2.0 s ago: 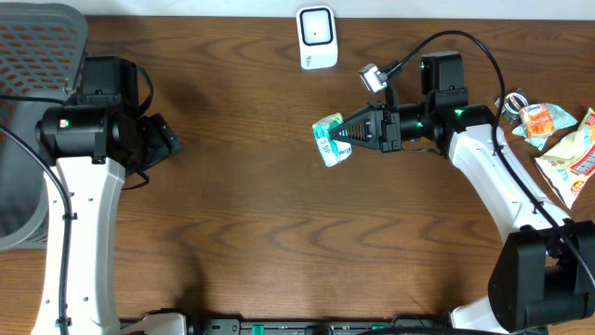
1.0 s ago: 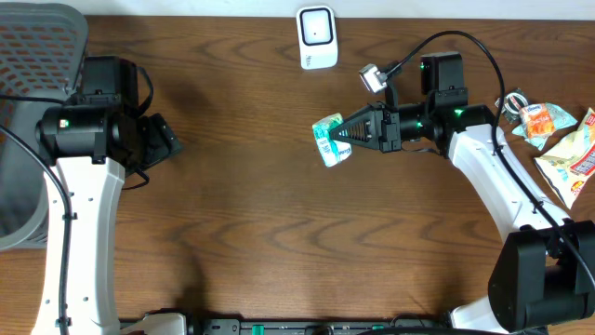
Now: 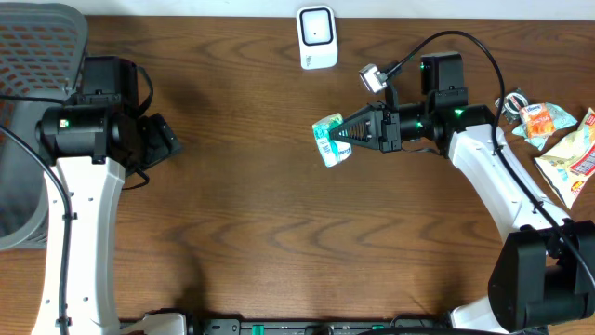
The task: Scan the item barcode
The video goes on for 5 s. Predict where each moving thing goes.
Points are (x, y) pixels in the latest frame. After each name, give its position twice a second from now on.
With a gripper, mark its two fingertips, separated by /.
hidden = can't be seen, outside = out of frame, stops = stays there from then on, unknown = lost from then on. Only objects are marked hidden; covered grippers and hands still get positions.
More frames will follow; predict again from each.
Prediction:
small teal tissue pack: (332, 140) (331, 140) (330, 140) (322, 144) (316, 144) (320, 136) (322, 89) hidden (315, 22) (316, 22) (316, 31)
robot's right gripper: (332, 132)/(332, 132) (332, 132)/(332, 132) (332, 132)/(332, 132) (319, 138)/(319, 138) (316, 136)/(316, 136) (318, 131)/(319, 131) (321, 76)/(321, 76) (336, 3)/(336, 3) (317, 18)/(317, 18) (314, 20)/(314, 20) (318, 29)/(318, 28)

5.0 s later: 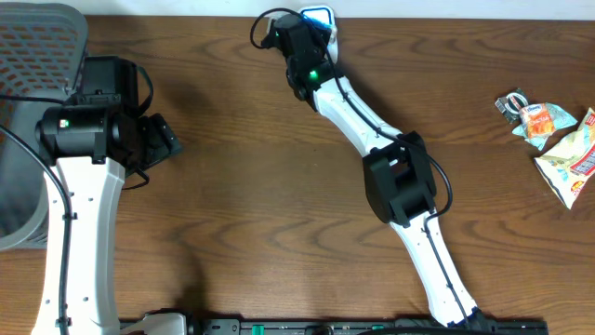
small teal tissue pack: (316, 31) (333, 11) hidden (514, 102) (459, 113) (459, 113) (461, 116) (467, 125) (478, 137) (488, 140) (497, 144)
robot's right gripper: (318, 29)/(318, 28) outside (468, 24)/(468, 24) (528, 80)/(554, 81) (495, 83)/(544, 91) (466, 82)/(466, 82) (448, 95)/(448, 95) (470, 107)/(470, 107) (466, 106)/(466, 106) (455, 133)/(455, 133) (481, 143)/(481, 143)

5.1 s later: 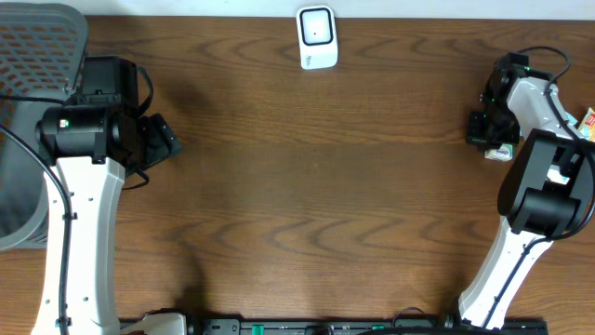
small teal tissue pack: (499, 144) (499, 144) (508, 143) (511, 142) (512, 142) hidden (512, 141) stops
robot's right gripper: (483, 147)/(483, 147) (493, 146)/(493, 146) (492, 148)/(492, 148) (501, 128)/(511, 130) (464, 79)/(522, 86) (438, 145)/(496, 146) (438, 186)/(494, 187) (438, 188)/(494, 188) (441, 187)/(498, 188) (449, 179)/(509, 181) (441, 201)/(497, 202)

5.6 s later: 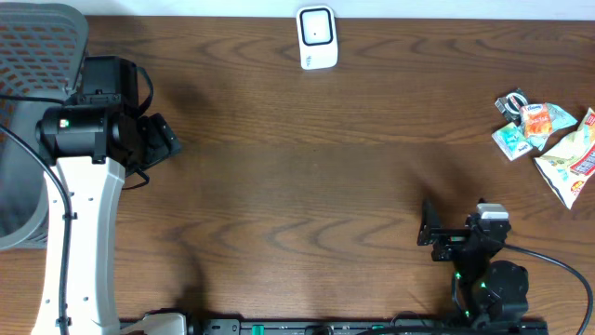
robot's right gripper: (427, 200)/(477, 200) (424, 193)/(473, 192) (424, 189)/(473, 187) (419, 192)/(468, 188) (419, 193)/(469, 187) stops

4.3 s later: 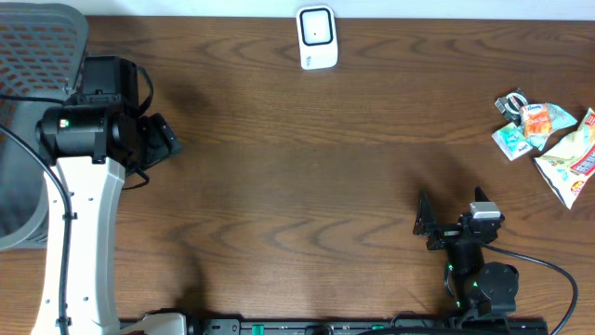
robot's left gripper: (112, 172)/(162, 147) (112, 172)/(162, 147) (112, 172)/(162, 147) (112, 172)/(162, 147) (112, 172)/(162, 147) (122, 189)/(170, 163) (145, 194)/(191, 174) (155, 219)/(200, 202) (149, 230)/(196, 217) (153, 231)/(198, 219) (159, 214)/(205, 209)

